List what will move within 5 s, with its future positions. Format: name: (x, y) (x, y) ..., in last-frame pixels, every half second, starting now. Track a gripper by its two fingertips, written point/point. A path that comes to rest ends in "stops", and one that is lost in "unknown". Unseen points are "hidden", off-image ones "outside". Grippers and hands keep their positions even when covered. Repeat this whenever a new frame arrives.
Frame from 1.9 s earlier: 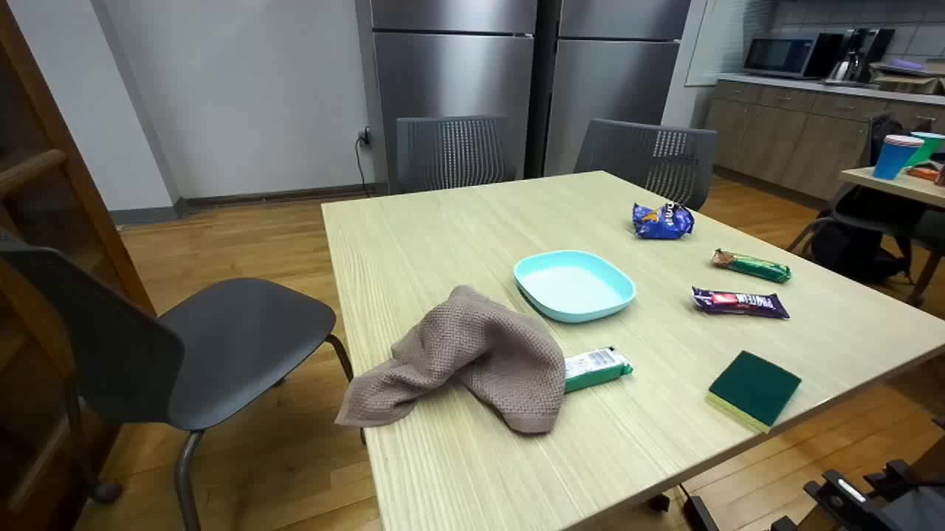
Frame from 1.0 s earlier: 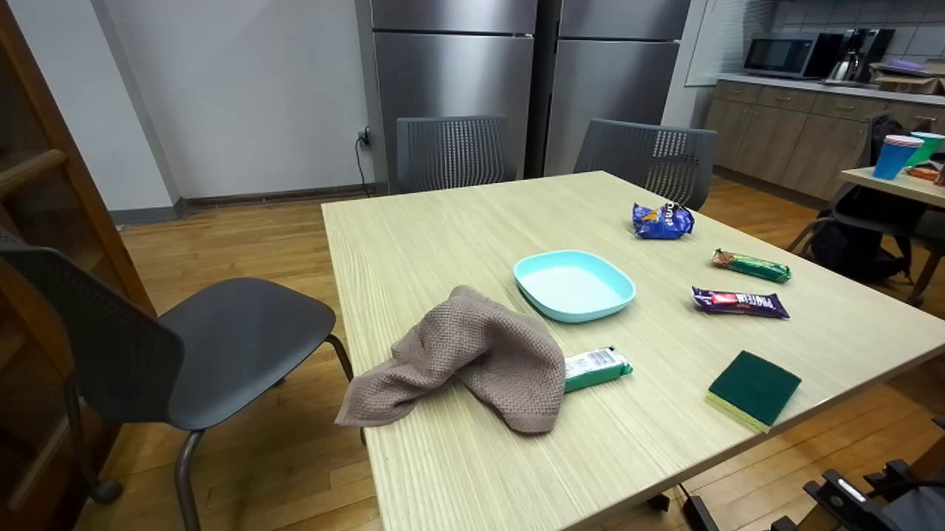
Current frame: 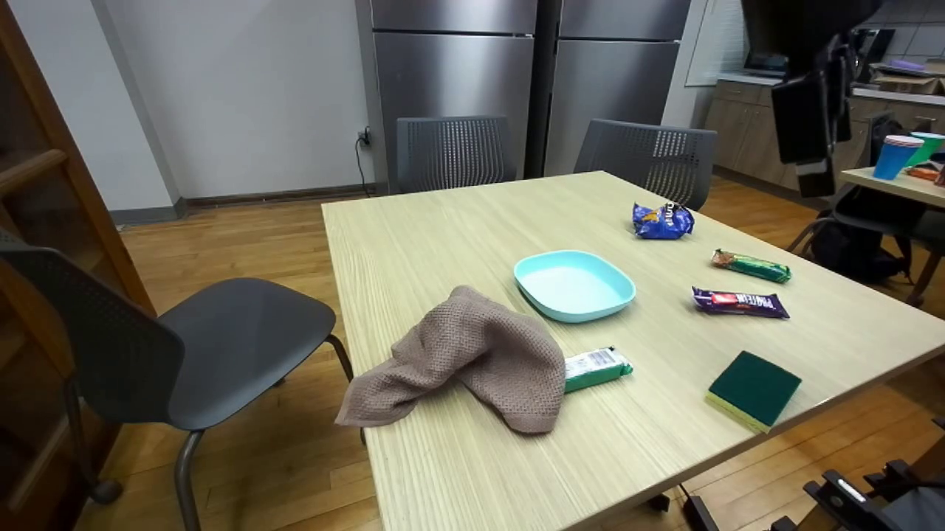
gripper: (831, 140)/(821, 189) (786, 152)/(785, 202) (782, 153)/(783, 203) (701, 176)/(719, 225) (635, 224)/(659, 268) (599, 270)/(629, 313) (586, 302)/(619, 344) (580, 331)/(613, 375) (582, 341)/(618, 385) (572, 338)/(608, 382) (566, 342)/(602, 385)

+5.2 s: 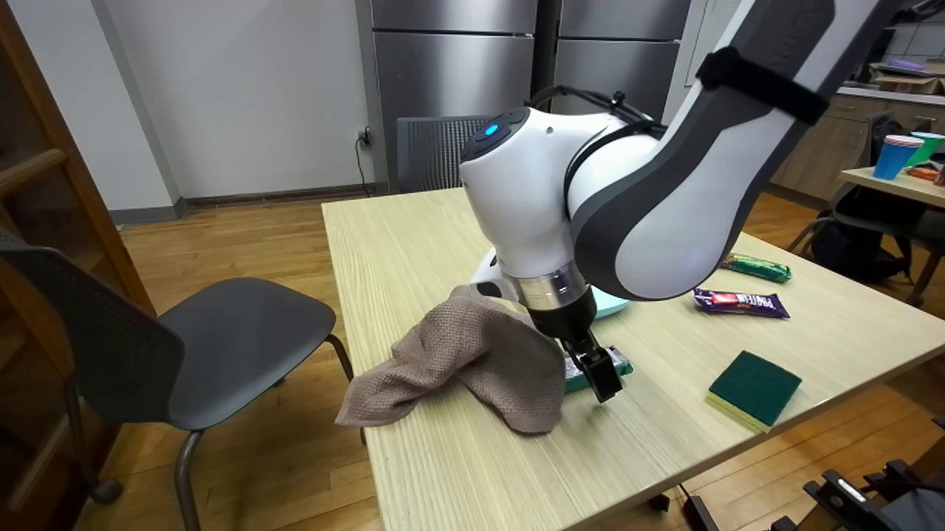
green and white snack bar: (585, 372) (585, 372) (585, 372) (585, 371) (587, 367) (595, 351) (602, 315) (608, 265) (613, 240) (605, 251) (593, 269)
gripper: (569, 349)/(605, 394) (570, 353)/(607, 398) (570, 355)/(607, 400) (569, 358)/(597, 393) (578, 358)/(590, 374) (589, 346)/(602, 364) (592, 310)/(603, 327) (606, 258)/(614, 273) (614, 230)/(618, 244) (604, 245)/(606, 258) (592, 265)/(593, 277)

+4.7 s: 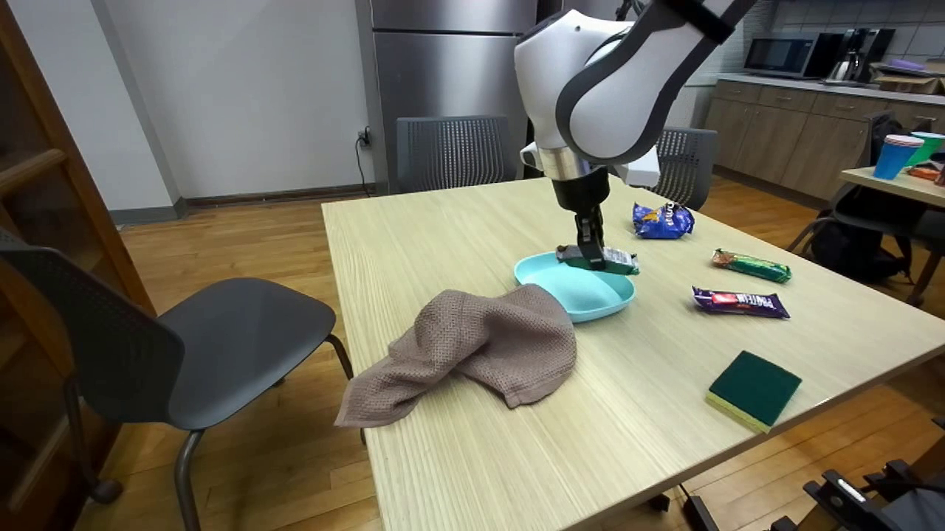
green and white snack bar: (598, 260) (589, 278) (583, 289) stops
gripper: (598, 255)/(599, 267) (588, 269)/(588, 283) (583, 253)/(585, 284) (597, 225)/(597, 258) (645, 221)/(644, 254) (686, 228)/(691, 265) (686, 227)/(691, 264) (683, 227)/(690, 264) (688, 234)/(703, 269) (722, 247)/(741, 279) (729, 264)/(747, 294)

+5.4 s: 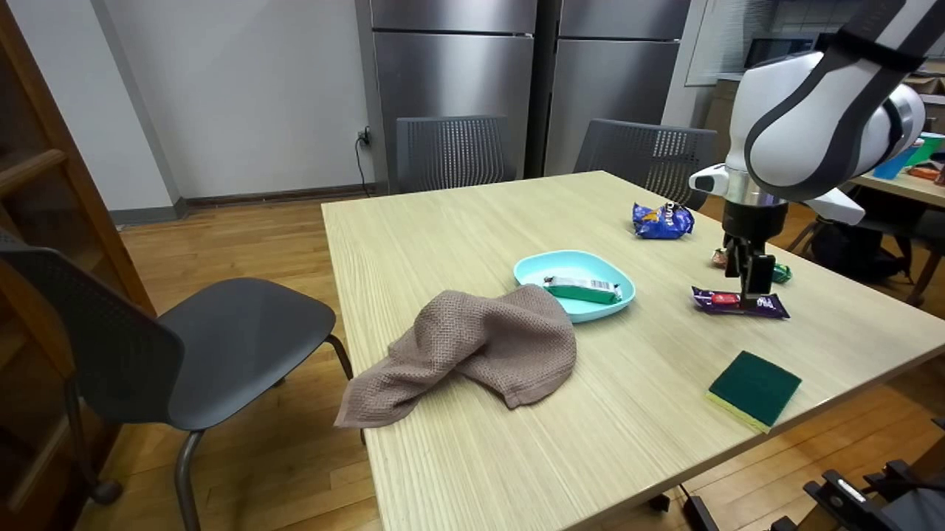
purple protein bar: (740, 302) (740, 302) (741, 301) (736, 286) (710, 258) (672, 242) (638, 246) (604, 251) (584, 256) (574, 268) (574, 268)
gripper: (730, 277)/(748, 307) (735, 282)/(753, 311) (740, 297)/(748, 309) (743, 293)/(746, 297) (717, 255)/(719, 259) (668, 233)/(670, 237) (624, 232)/(626, 236) (601, 249)/(603, 253) (589, 249)/(591, 254) (581, 236)/(594, 257) (617, 222)/(635, 251)

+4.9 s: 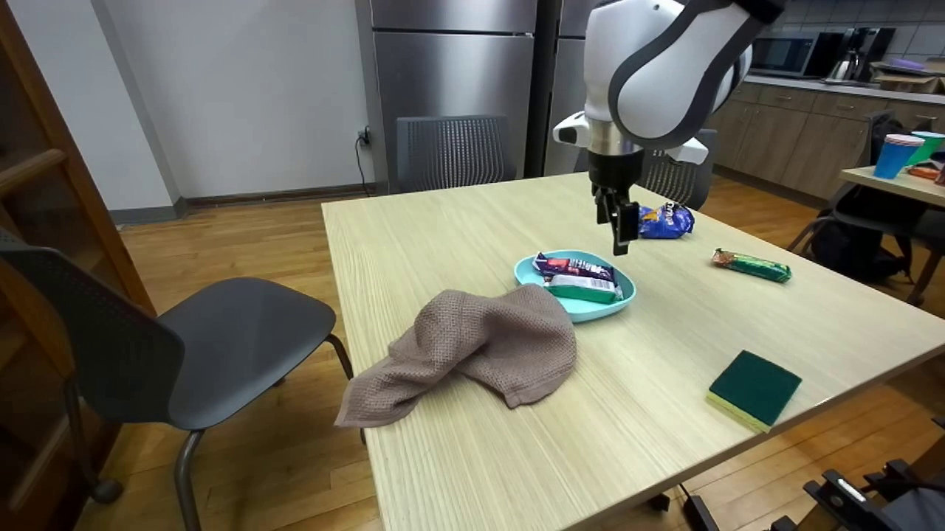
gripper: (601, 224)/(620, 253) (665, 223)/(676, 251) (741, 211)/(741, 234) (795, 203)/(786, 223) (814, 200)/(801, 218) (781, 222)/(770, 239) (759, 240)/(751, 259) (758, 248)/(751, 268) (759, 249)/(752, 268) (756, 259)/(753, 267) (754, 255)/(751, 263)

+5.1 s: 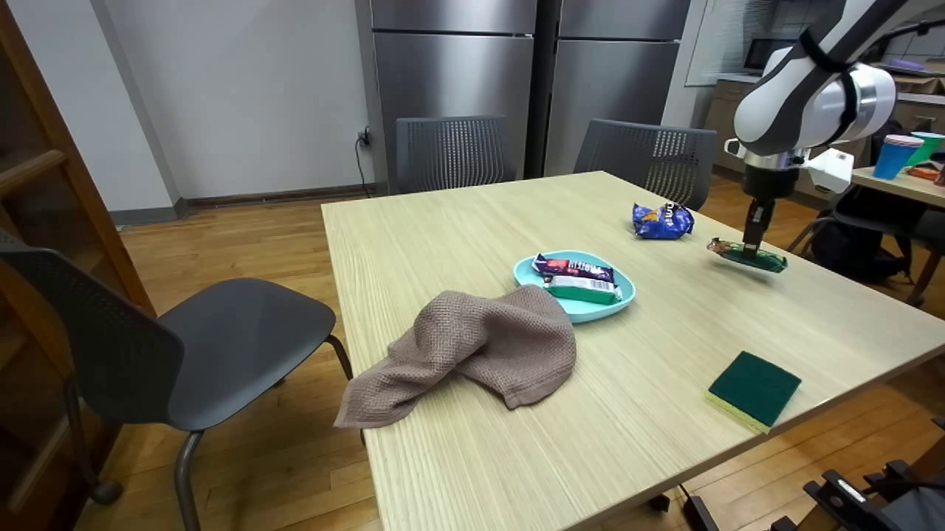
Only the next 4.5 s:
green granola bar: (747, 255) (727, 234) (684, 235) (632, 250) (609, 268) (588, 268) (574, 274) (564, 284) stops
gripper: (752, 249)/(750, 257) (734, 222)/(734, 231) (684, 223)/(688, 233) (630, 241)/(634, 252) (610, 263)/(609, 273) (592, 260)/(586, 267) (578, 270)/(570, 275) (571, 279)/(563, 286) (576, 264)/(563, 282) (601, 240)/(592, 264)

